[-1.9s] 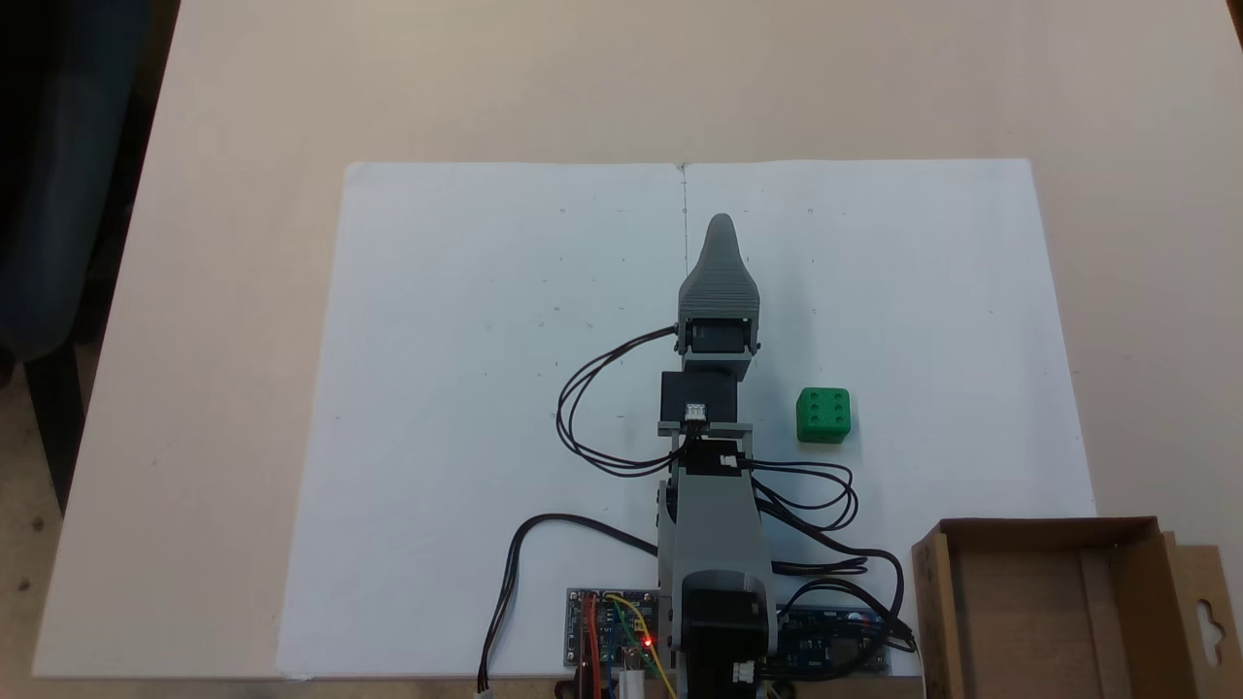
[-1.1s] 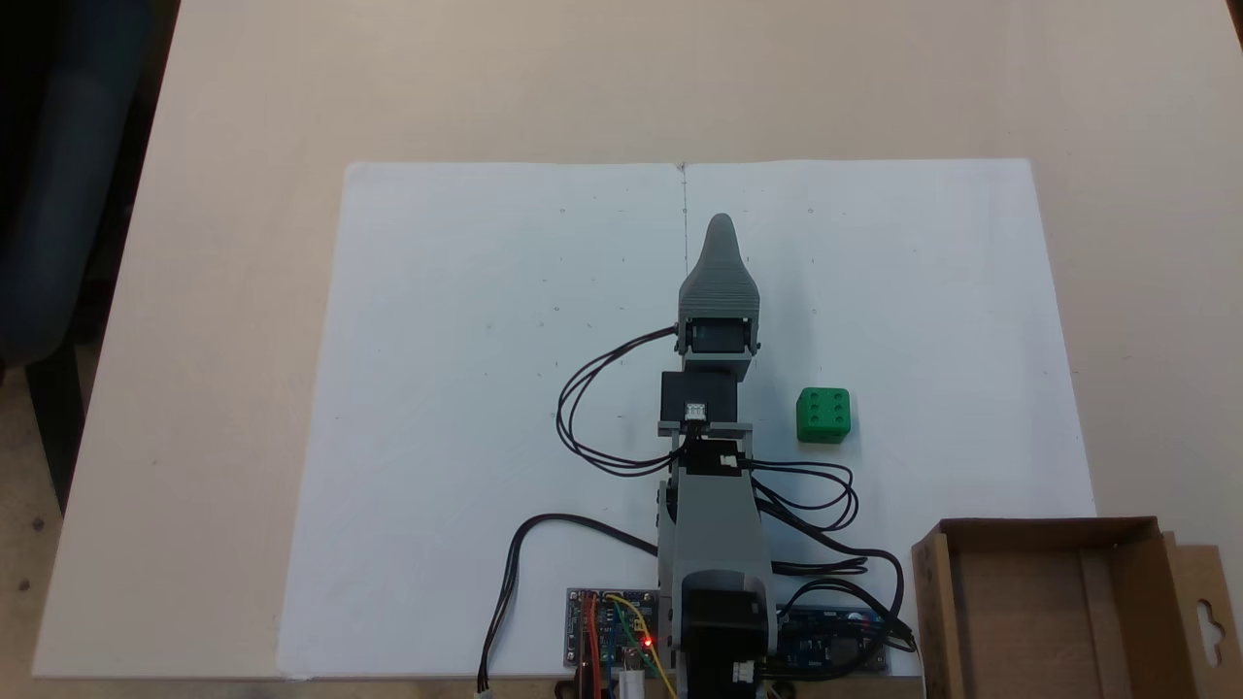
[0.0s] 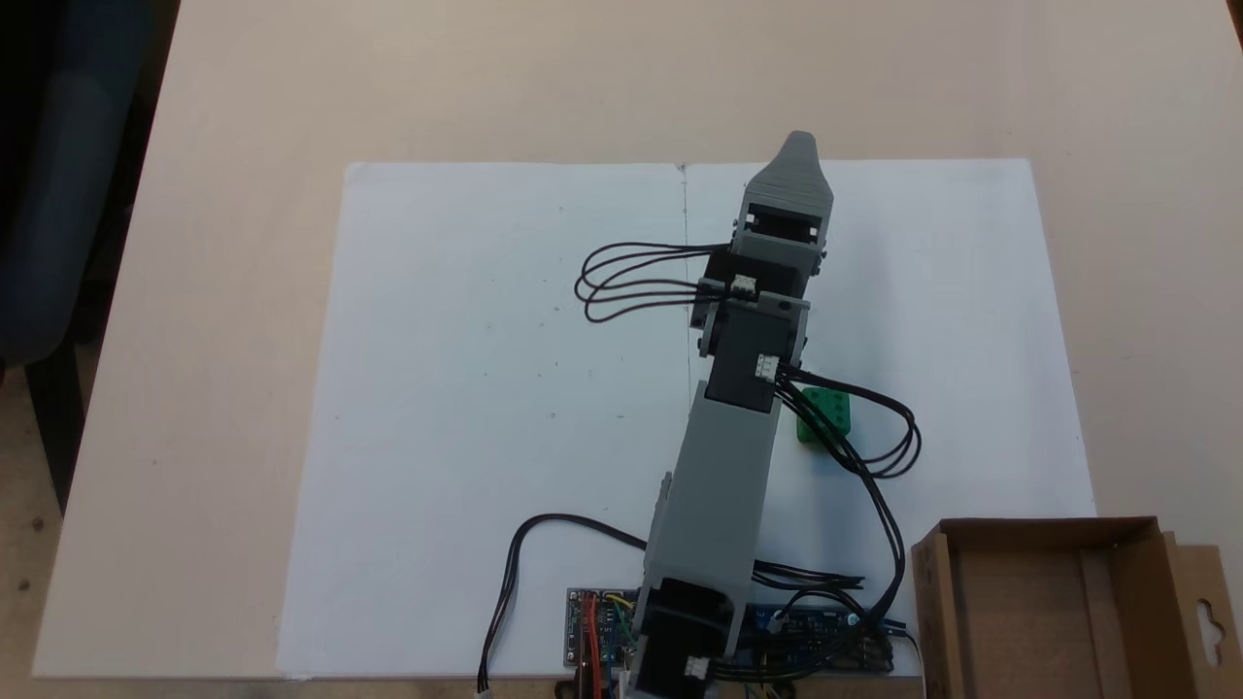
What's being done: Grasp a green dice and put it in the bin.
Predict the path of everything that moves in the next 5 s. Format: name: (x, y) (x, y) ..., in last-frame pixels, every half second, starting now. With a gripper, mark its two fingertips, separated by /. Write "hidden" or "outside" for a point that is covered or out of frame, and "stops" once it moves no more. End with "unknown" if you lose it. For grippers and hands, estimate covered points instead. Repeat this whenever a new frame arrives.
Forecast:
gray robot gripper: (802, 134)/(798, 153) (818, 338)/(810, 355) (816, 377)/(806, 393) (826, 397)/(815, 412) (838, 401)/(823, 417) (845, 402)/(825, 419) (842, 403)/(822, 421) (838, 404)/(819, 423) (841, 404)/(811, 434) stops

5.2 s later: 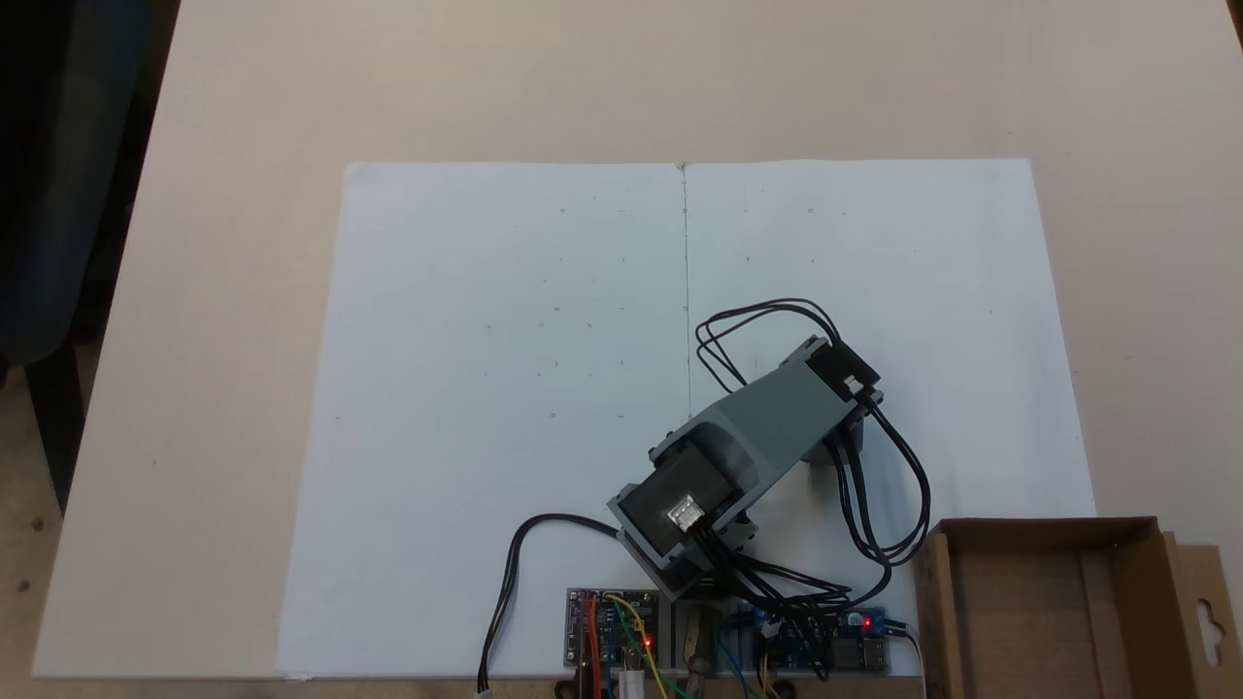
gray robot gripper: (837, 406)/(808, 431) (884, 371)/(854, 397) (987, 325)/(954, 349) (1045, 383)/(1008, 398) (1064, 499)/(1023, 505) (1096, 584)/(1047, 581) (1131, 621)/(1055, 613) (1173, 537)/(1090, 541) (1025, 327)/(976, 346) (878, 118)/(862, 150) (796, 100)/(790, 127)

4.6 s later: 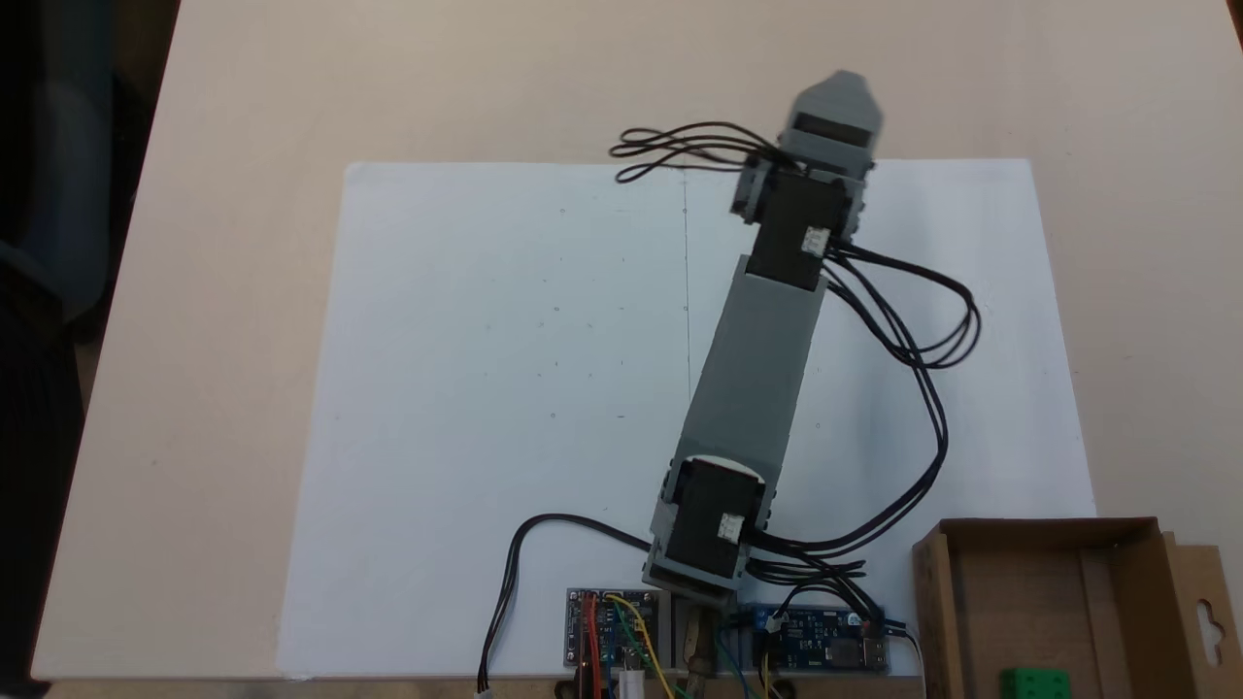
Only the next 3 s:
gray robot gripper: (849, 76)/(839, 111) (783, 106)/(778, 131) (741, 141)/(739, 160) (730, 189)/(729, 205) (721, 222)/(721, 236) stops

